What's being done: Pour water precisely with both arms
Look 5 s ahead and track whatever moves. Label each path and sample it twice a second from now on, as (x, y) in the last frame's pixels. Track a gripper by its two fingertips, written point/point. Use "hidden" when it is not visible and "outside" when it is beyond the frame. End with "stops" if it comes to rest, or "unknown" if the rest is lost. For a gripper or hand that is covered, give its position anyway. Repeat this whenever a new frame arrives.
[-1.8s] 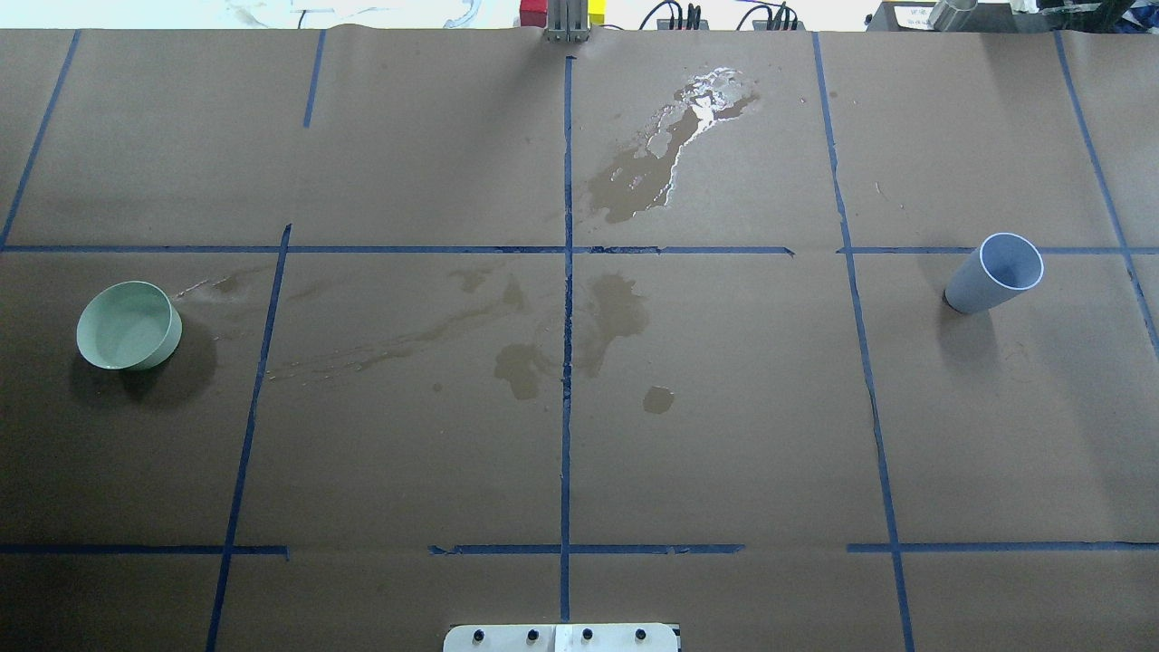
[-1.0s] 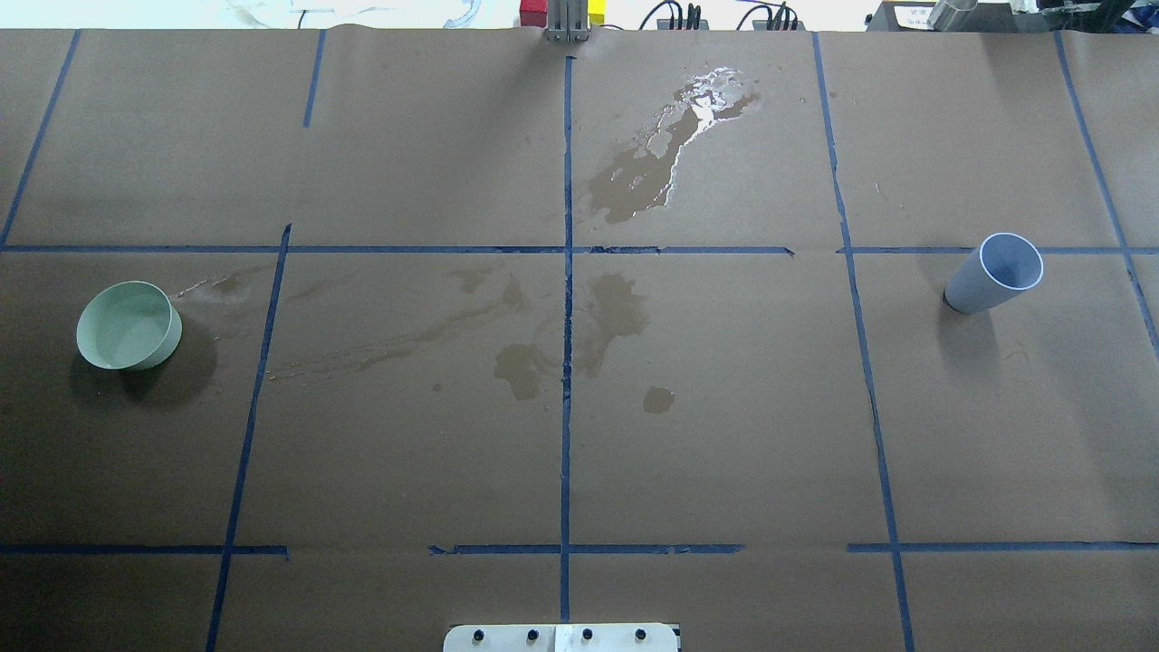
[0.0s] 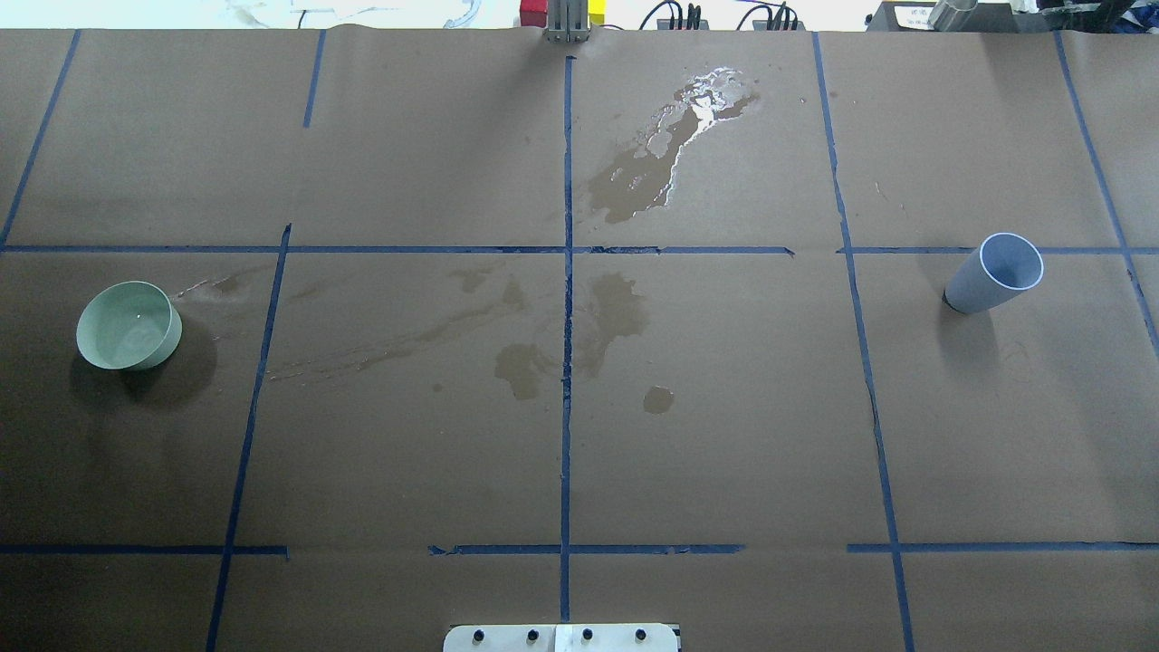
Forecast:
light green bowl: (129, 326) (129, 326) (129, 326) (132, 328) (177, 306) (248, 270) (403, 261) (516, 289) (553, 309) (565, 322) (565, 322)
robot's left gripper: outside (17, 303)/(78, 305) (68, 330)/(122, 329) (100, 336)/(107, 336) (127, 336)/(129, 336) (213, 277)/(215, 277) (371, 267)/(373, 266) (481, 308)/(484, 307) (519, 330)/(522, 330) (522, 336)/(528, 334) (504, 332)/(546, 321)

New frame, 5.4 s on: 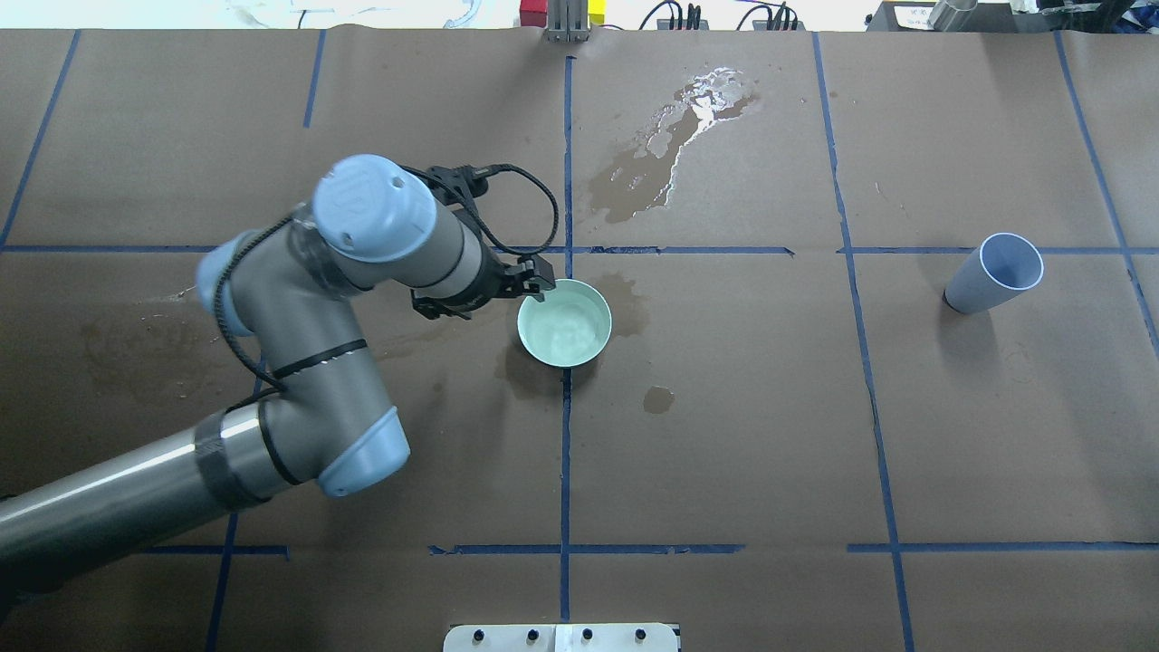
robot's left gripper: (471, 313)/(537, 297) (407, 302)/(476, 293) (384, 302)/(453, 295) stops
robot's right gripper: outside outside (1146, 256)/outside (1038, 267)/(1105, 262) (990, 309)/(1055, 301) (965, 327)/(1028, 319) (949, 321)/(1013, 312) (940, 315)/(1003, 306) (950, 296)/(1015, 287) (948, 278)/(1014, 270) (935, 270)/(999, 263)

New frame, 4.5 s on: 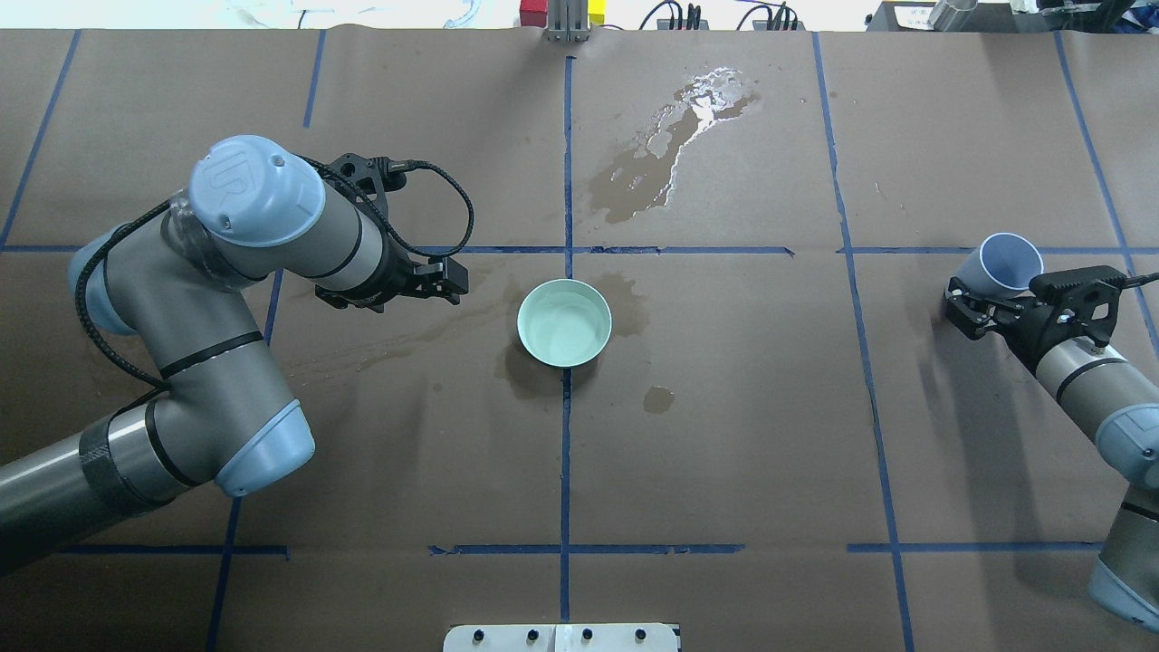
tall light blue cup: (994, 273) (989, 265) (987, 251) (977, 230) (944, 203) (844, 222) (742, 242) (669, 257) (662, 262) (654, 266) (648, 269)
robot's right gripper: (948, 278)/(1014, 270) (935, 270)/(999, 263) (935, 262)/(987, 256) (932, 234)/(986, 224) (885, 211)/(941, 194) (786, 202)/(843, 184) (683, 239)/(738, 217) (655, 272)/(703, 245) (656, 274)/(691, 242) (647, 271)/(670, 236) (650, 267)/(661, 231)

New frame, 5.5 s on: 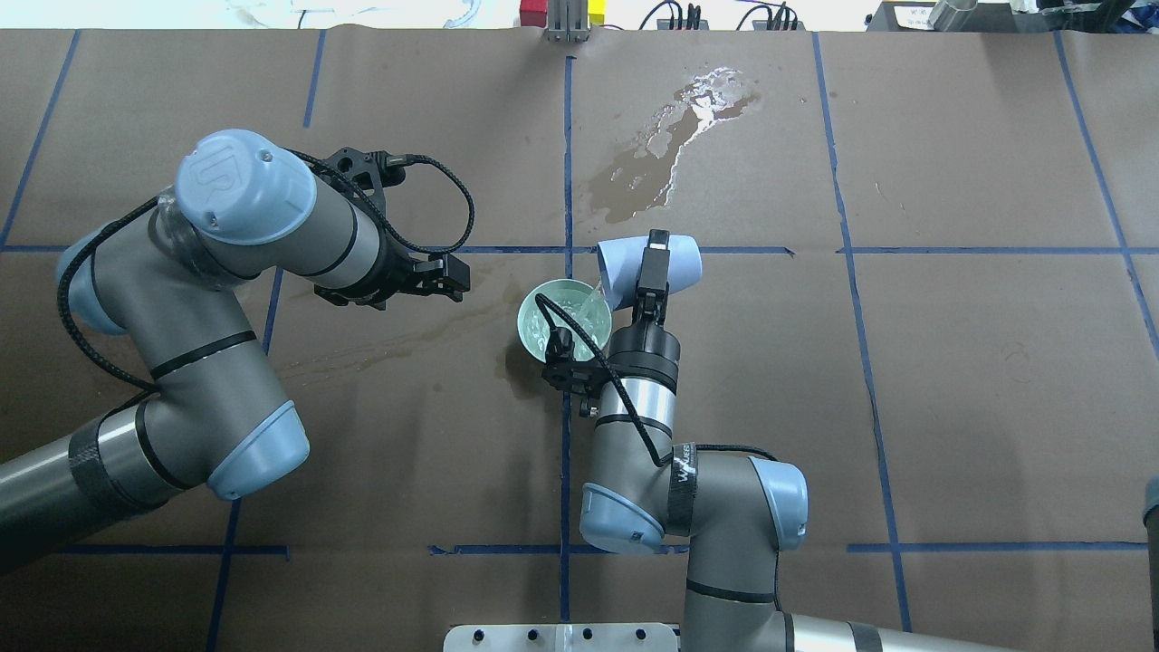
tall light blue cup: (648, 268) (646, 267) (644, 266) (639, 262) (632, 256) (623, 251) (627, 240) (697, 228) (841, 249) (952, 268) (984, 281)
robot's right gripper: (652, 265)/(658, 227) (652, 263)/(655, 226) (651, 263)/(652, 225) (646, 261)/(648, 223) (634, 253)/(643, 215) (614, 253)/(651, 219) (603, 242)/(664, 227) (672, 233)/(735, 231) (818, 251)/(877, 249) (906, 272)/(960, 268) (945, 287)/(997, 282)

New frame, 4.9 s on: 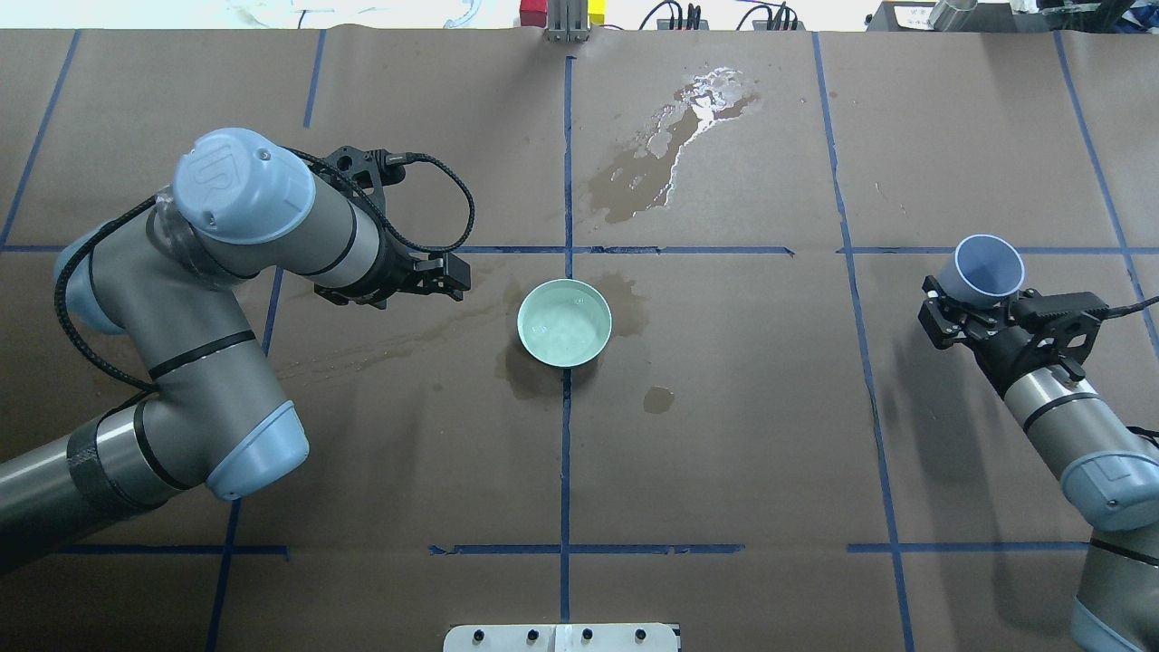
tall light blue cup: (976, 277) (1005, 292) stops
robot's right gripper: (938, 283)/(990, 278) (953, 292)/(1004, 286) (948, 294)/(1009, 288) (949, 295)/(1011, 288) (961, 303)/(1022, 297) (956, 326)/(1014, 318) (983, 356)/(1037, 345) (1052, 382)/(1100, 368) (1110, 371)/(1156, 357) outside outside

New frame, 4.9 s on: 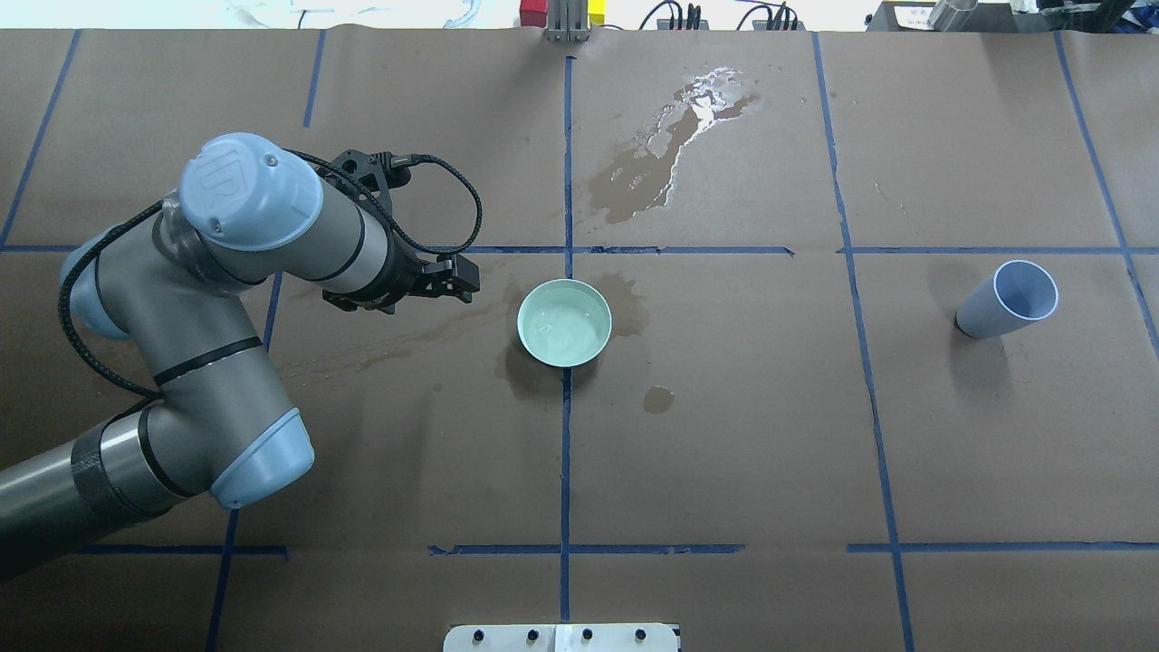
light green bowl: (565, 322) (565, 322) (565, 322) (565, 322) (565, 322) (565, 322) (563, 322) (559, 306) (519, 278) (389, 246) (259, 213)
robot's left gripper: (395, 305)/(465, 295) (396, 306)/(466, 296) (398, 307)/(468, 297) (427, 318)/(495, 302) (474, 328)/(538, 308) (493, 336)/(548, 318) (513, 333)/(530, 327) (519, 321)/(521, 321) (505, 287)/(507, 286) (406, 250)/(408, 249) (246, 218)/(248, 218)

